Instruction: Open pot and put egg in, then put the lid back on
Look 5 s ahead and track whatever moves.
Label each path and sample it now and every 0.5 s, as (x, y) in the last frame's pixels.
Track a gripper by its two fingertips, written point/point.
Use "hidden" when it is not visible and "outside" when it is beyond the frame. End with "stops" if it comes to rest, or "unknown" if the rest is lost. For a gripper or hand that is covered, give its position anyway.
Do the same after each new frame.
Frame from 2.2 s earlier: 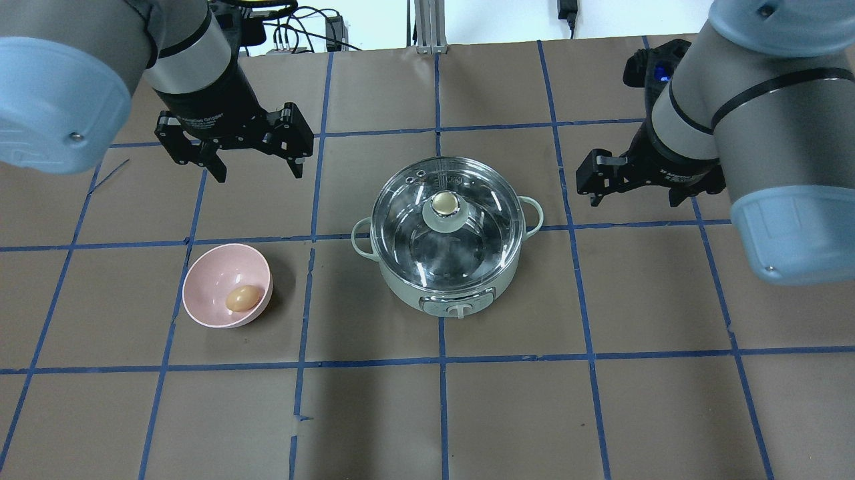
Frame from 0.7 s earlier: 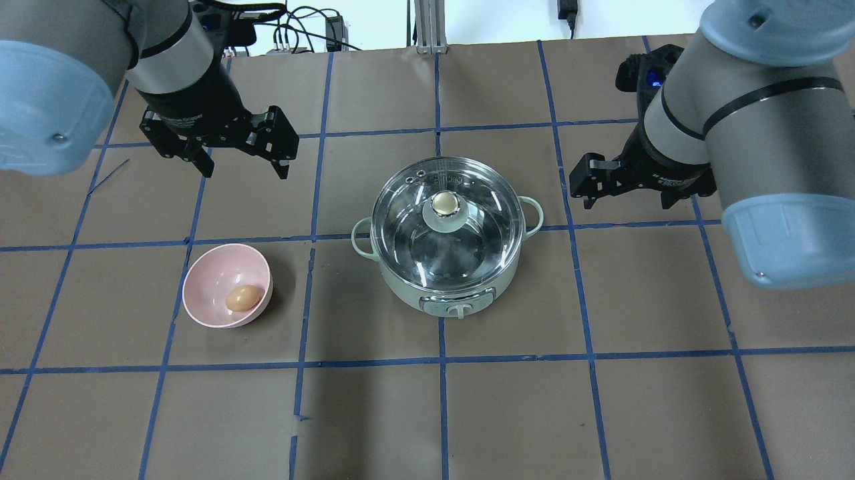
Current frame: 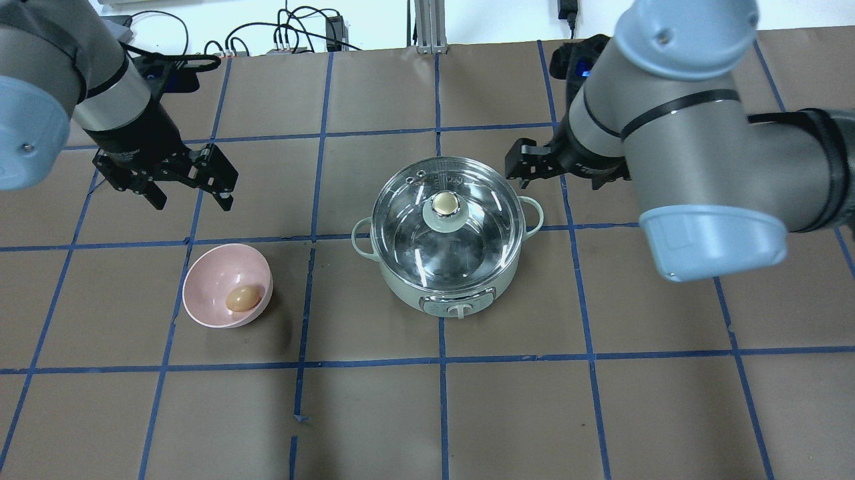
glass pot lid: (448, 223) (448, 223) (448, 223) (458, 220) (478, 215) (498, 209) (578, 200) (608, 196) (634, 185) (644, 178) (657, 187)
robot's left gripper: (167, 206)/(228, 206) (166, 242)/(217, 248) (193, 260)/(240, 268) (197, 269)/(245, 274) (203, 284)/(250, 289) (206, 292)/(253, 296) (209, 297)/(255, 300) stops
robot's right gripper: (523, 184)/(589, 187) (435, 186)/(496, 191) (418, 191)/(475, 196) (421, 200)/(472, 204) (439, 200)/(469, 201) (490, 180)/(523, 177) (561, 174)/(596, 168) (583, 171)/(619, 163) (608, 163)/(645, 154) (613, 156)/(649, 148) (633, 165)/(669, 156)

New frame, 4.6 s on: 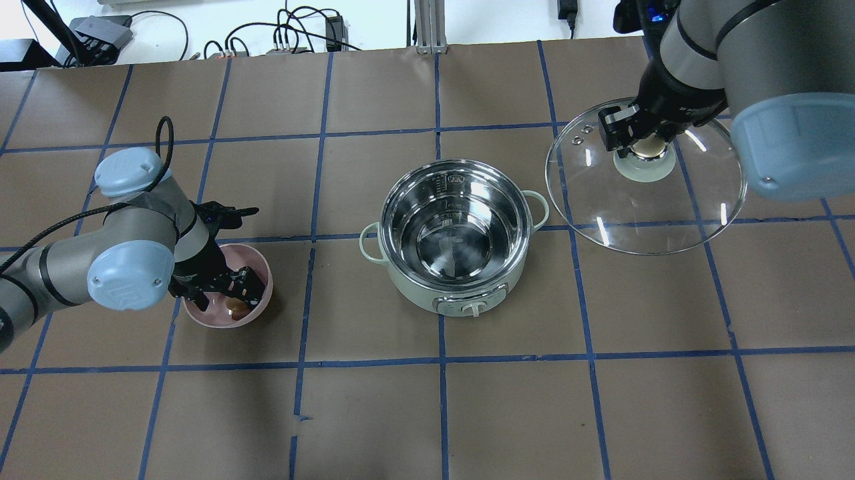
glass pot lid: (647, 176) (660, 189) (661, 194) (664, 198) stops
robot's left gripper: (208, 307)/(255, 309) (208, 300)/(254, 301) (207, 288)/(254, 288) (212, 290)/(259, 288) (214, 293)/(260, 291) (216, 297)/(262, 295) (217, 296)/(261, 294) (219, 295)/(258, 294) (226, 296)/(252, 295) stops
robot's right gripper: (618, 155)/(655, 146) (633, 168)/(670, 159) (635, 172)/(671, 163) stops

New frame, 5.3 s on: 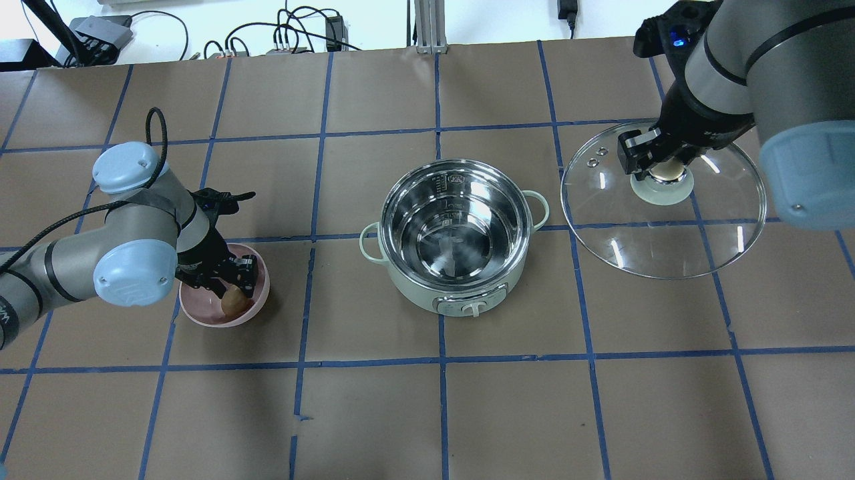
glass pot lid: (664, 200) (664, 200) (665, 200) (665, 200) (665, 200) (666, 200) (667, 200) (667, 200) (667, 200) (663, 202) (597, 193)
brown egg: (234, 300) (227, 289) (231, 262) (260, 223) (340, 190) (406, 192) (453, 217) (452, 231) (456, 234) (461, 236) (466, 242)
robot's left gripper: (225, 294)/(250, 293) (216, 281)/(240, 280) (205, 249)/(232, 248) (247, 217)/(275, 217) (353, 177)/(382, 174) (427, 184)/(454, 181) (440, 213)/(466, 210) (437, 228)/(463, 226) (430, 211)/(473, 205) (379, 166)/(433, 157) (258, 159)/(321, 148)
robot's right gripper: (635, 178)/(672, 169) (635, 178)/(672, 169) (637, 178)/(674, 169) (637, 178)/(674, 169) (638, 177)/(674, 169) (638, 177)/(674, 169) (639, 178)/(675, 168) (639, 178)/(675, 169) (638, 178)/(675, 169) (632, 182)/(668, 173) (574, 171)/(608, 166)

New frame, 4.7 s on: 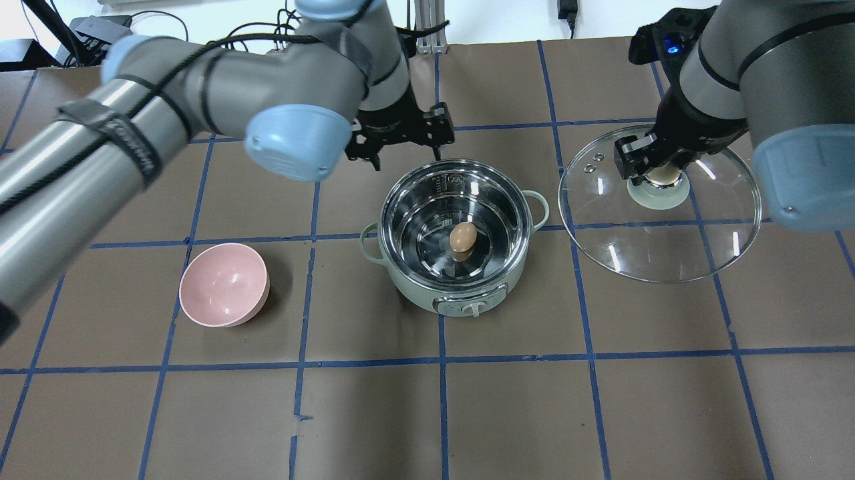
glass pot lid: (660, 204) (551, 187) (494, 187) (480, 197) (466, 207) (452, 217) stops
brown egg: (462, 237) (469, 245) (479, 249) (484, 251) (489, 253) stops
robot's left gripper: (318, 157)/(376, 147) (223, 162)/(291, 153) (222, 164)/(290, 158) (228, 160)/(295, 154) (227, 161)/(294, 154) (225, 158)/(291, 157) (220, 157)/(287, 152) (222, 154)/(289, 148) stops
robot's right gripper: (615, 180)/(650, 172) (525, 161)/(558, 159) (464, 165)/(496, 164) (438, 176)/(469, 177) (432, 184)/(463, 186) (434, 197)/(464, 199) (435, 199)/(465, 201) (436, 199)/(466, 201) (435, 198)/(470, 200) (464, 176)/(505, 176) (546, 138)/(610, 141)

